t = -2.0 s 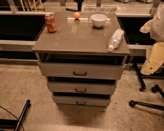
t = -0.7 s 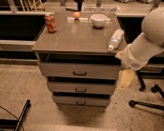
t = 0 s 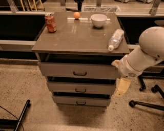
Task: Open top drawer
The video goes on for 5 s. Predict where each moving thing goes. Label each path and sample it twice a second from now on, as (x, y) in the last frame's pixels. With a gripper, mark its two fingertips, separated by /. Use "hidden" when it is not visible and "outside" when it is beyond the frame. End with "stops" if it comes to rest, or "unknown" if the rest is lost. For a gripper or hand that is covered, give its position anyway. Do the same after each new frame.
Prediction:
robot gripper: (112, 64)/(116, 96) (110, 62)/(115, 95) (109, 61)/(113, 93) (108, 60)/(112, 91) (107, 59)/(112, 90) (106, 60)/(112, 89) (106, 63)/(112, 90) (104, 63)/(110, 89) (104, 64)/(109, 88) (104, 65)/(108, 87) (105, 67)/(109, 88)

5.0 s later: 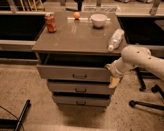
grey drawer with black handle: (80, 70) (80, 70) (80, 70) (80, 72) (80, 76) (80, 77) (80, 78) (80, 78) (80, 78) (80, 78) (79, 80)
robot gripper: (105, 67)/(109, 88) (105, 63)/(111, 91) (105, 65)/(111, 91) (105, 70)/(110, 92) (105, 77)/(108, 90) (105, 79)/(110, 93) (105, 76)/(115, 97) (104, 76)/(115, 100) (104, 76)/(115, 102) (103, 77)/(114, 104) (100, 82)/(108, 103)

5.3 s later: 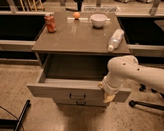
robot gripper: (98, 86)/(104, 102) (98, 89)/(104, 104) (98, 90)/(106, 106) (96, 84)/(111, 109) (95, 77)/(111, 108) (95, 70)/(109, 103) (97, 69)/(105, 93) (101, 77)/(104, 87) (104, 83)/(105, 86) (103, 88)/(104, 90) (103, 90)/(104, 92)

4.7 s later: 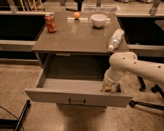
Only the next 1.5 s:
grey drawer with black handle: (79, 84) (79, 84) (79, 87) (78, 90)
robot gripper: (102, 90)/(104, 92) (102, 89)/(105, 92) (102, 81)/(108, 97) (102, 75)/(110, 101)

